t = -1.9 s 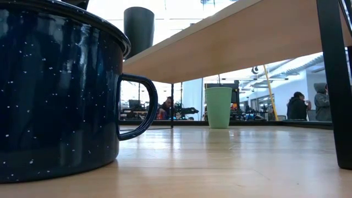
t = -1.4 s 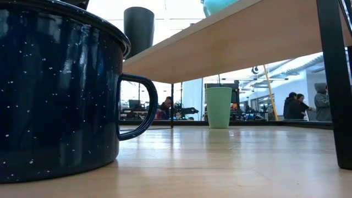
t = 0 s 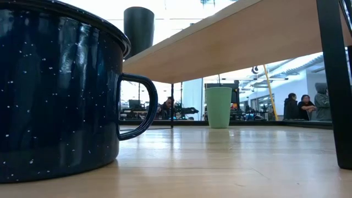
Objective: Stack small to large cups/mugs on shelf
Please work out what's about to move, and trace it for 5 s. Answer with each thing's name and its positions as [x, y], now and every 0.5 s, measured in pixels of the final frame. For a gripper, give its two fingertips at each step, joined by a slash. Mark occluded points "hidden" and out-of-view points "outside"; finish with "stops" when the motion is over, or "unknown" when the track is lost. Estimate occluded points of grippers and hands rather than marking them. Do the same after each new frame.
turquoise mug: hidden hidden [181, 0] [180, 0] [177, 2] [171, 8] [171, 13] [168, 14] [173, 21] [168, 25] [168, 25]
black robot gripper: outside outside outside outside outside [197, 13]/[199, 18] [194, 21]/[197, 24] [190, 24]/[194, 27] [197, 26]/[202, 28] [197, 27]/[204, 29] [198, 25]/[210, 28]

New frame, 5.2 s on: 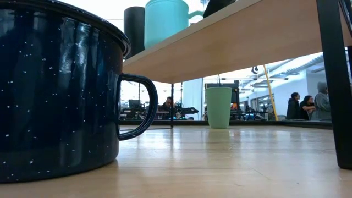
black robot gripper: [198, 25]/[212, 27] [217, 14]/[233, 16] outside outside outside outside outside outside outside outside outside

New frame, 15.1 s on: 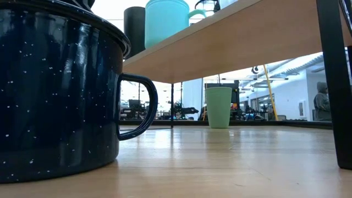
light green tumbler: [218, 107] [218, 107] [220, 107] [221, 107] [220, 101] [216, 70] [211, 27] [206, 17] [201, 9] [199, 6] [201, 8]
black robot gripper: [234, 40]/[254, 42] [225, 57]/[245, 59] [224, 70]/[237, 72] [223, 83]/[229, 85] [222, 86]/[224, 87] [220, 55]/[223, 57] [217, 14]/[219, 16] [213, 6]/[216, 7] [211, 1]/[215, 2] outside [211, 0]/[214, 1]

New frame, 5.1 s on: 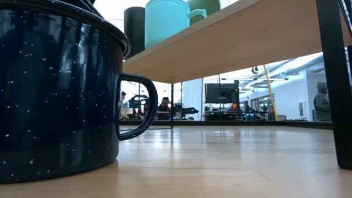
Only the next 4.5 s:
light green tumbler: [201, 9] [200, 9] [199, 7] [198, 4] [196, 2] [197, 4] [196, 12] [194, 22] [192, 29] [189, 33]
black robot gripper: [211, 0]/[214, 1] [211, 1]/[214, 2] [210, 1]/[213, 1] outside outside outside outside outside [189, 10]/[192, 12] [190, 13]/[194, 15]

